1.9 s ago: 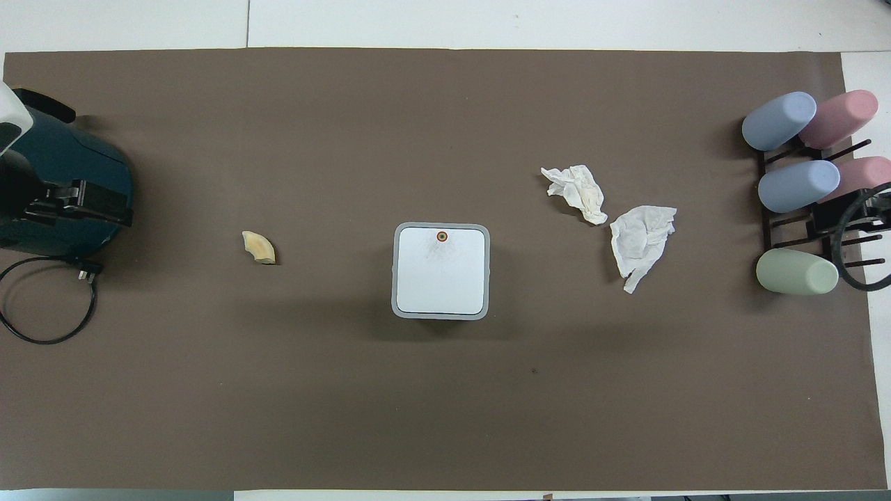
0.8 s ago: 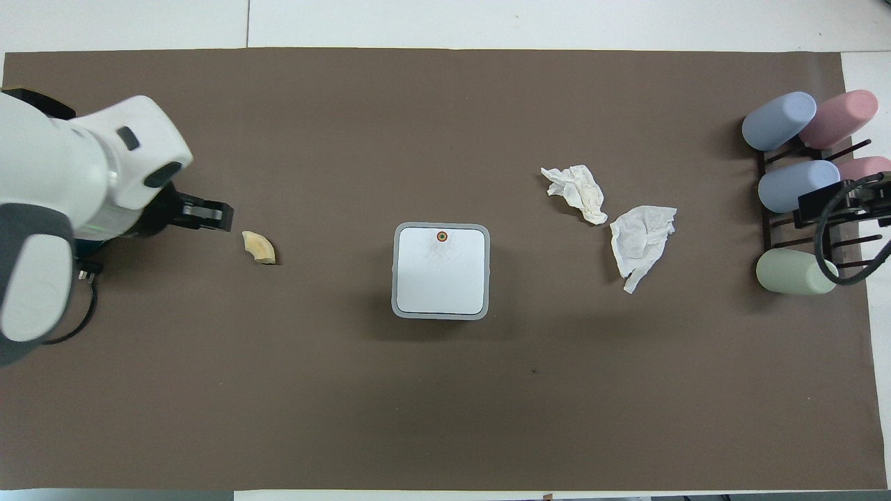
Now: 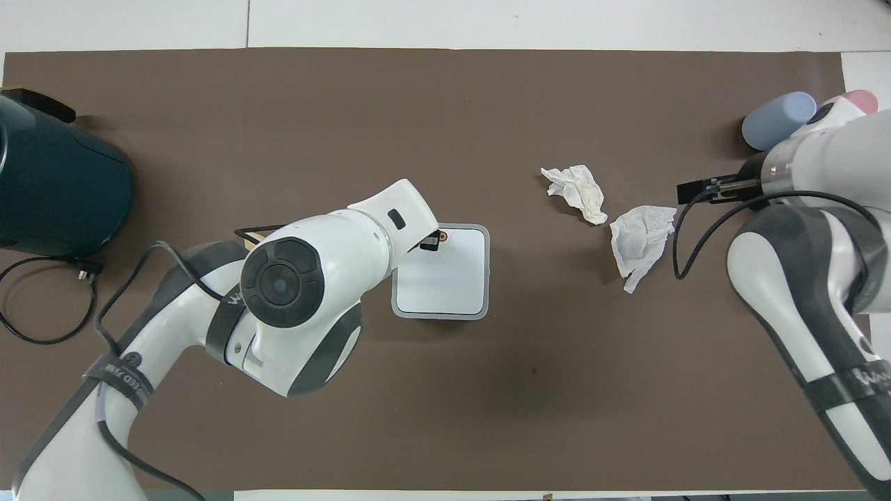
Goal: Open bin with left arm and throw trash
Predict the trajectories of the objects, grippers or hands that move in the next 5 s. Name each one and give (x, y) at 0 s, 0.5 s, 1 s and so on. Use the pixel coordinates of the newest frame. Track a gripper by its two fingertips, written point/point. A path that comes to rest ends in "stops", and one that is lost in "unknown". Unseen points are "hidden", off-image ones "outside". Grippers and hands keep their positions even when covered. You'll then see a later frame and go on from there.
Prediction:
white bin lid: (441, 270) (441, 270) (441, 270) (439, 305) stops
large crumpled white tissue: (642, 244) (642, 244) (642, 244) (642, 244) (642, 244) (644, 244) (645, 242) (635, 213) (519, 233) (448, 260) (431, 274)
robot's left gripper: (410, 220)/(410, 219) (437, 225)/(436, 225) (428, 244)/(427, 244) (334, 265)/(333, 265) (228, 242)/(200, 244) (145, 222)/(74, 226) (160, 205)/(92, 208) (238, 218)/(184, 222) (273, 237)/(225, 241) (272, 245)/(256, 246) (247, 237)/(243, 237)
robot's right gripper: (741, 189)/(683, 196) (672, 204)/(621, 210) (648, 220)/(600, 228) (648, 225)/(601, 238) (663, 227)/(616, 237) (666, 232)/(619, 242) (650, 238)/(635, 241) (648, 214)/(647, 214) (516, 225)/(515, 225) (458, 248)/(458, 248) (457, 270)/(444, 263)

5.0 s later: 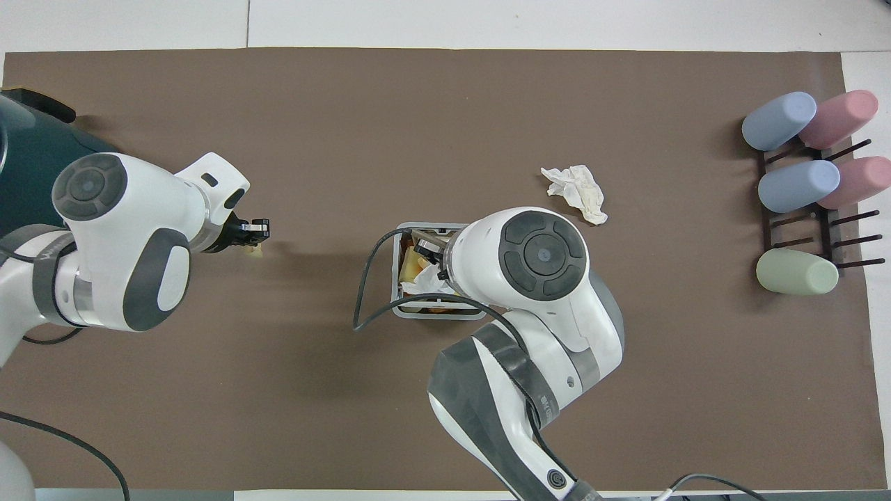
pale yellow food scrap: (249, 241) (235, 227) (276, 227) (393, 238) (454, 250) (462, 256) (464, 255) (465, 252) (465, 252) (465, 252) hidden
small crumpled white tissue: (576, 192) (576, 192) hidden (576, 192) (576, 192) (576, 192) (574, 191) (568, 183) (548, 185) (476, 217) (432, 245)
robot's left gripper: (251, 238)/(246, 238) (235, 222)/(229, 223) (270, 220)/(264, 222) (394, 233)/(388, 235) (440, 250)/(435, 251) (449, 268)/(443, 270) (442, 260)/(401, 275) (381, 242)/(322, 259) (235, 218)/(172, 225) (132, 220)/(63, 223) (111, 226)/(37, 229)
robot's right gripper: (454, 269)/(445, 264) (477, 276)/(429, 251) (522, 234)/(467, 215) (606, 164)/(553, 175) (594, 168)/(548, 182) (599, 170)/(555, 185) (591, 187)/(559, 198) (573, 184)/(572, 185) (544, 191)/(543, 191) (466, 220)/(465, 220) (419, 256)/(418, 256)

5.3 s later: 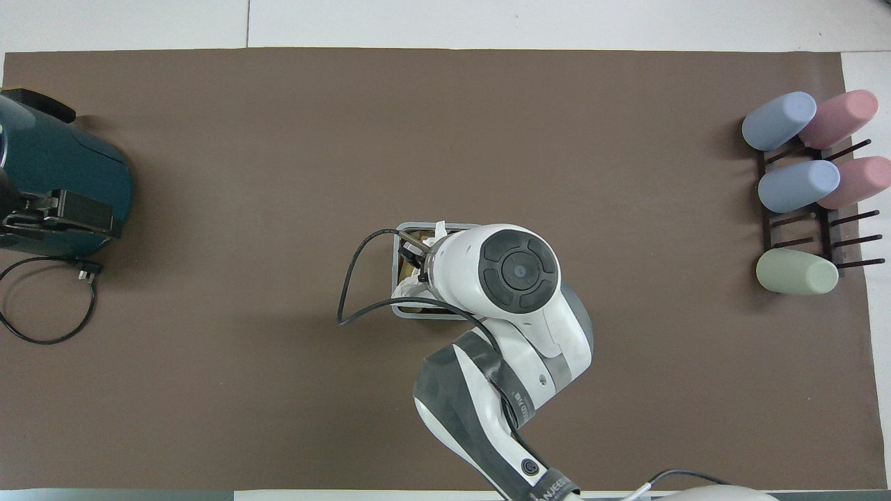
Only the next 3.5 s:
robot's right gripper: (430, 271)/(429, 270) (447, 271)/(416, 249) (509, 236)/(456, 205) (685, 202)/(615, 185) (842, 234)/(761, 223) (838, 241)/(757, 236) (844, 243)/(765, 242) (846, 240)/(768, 240)

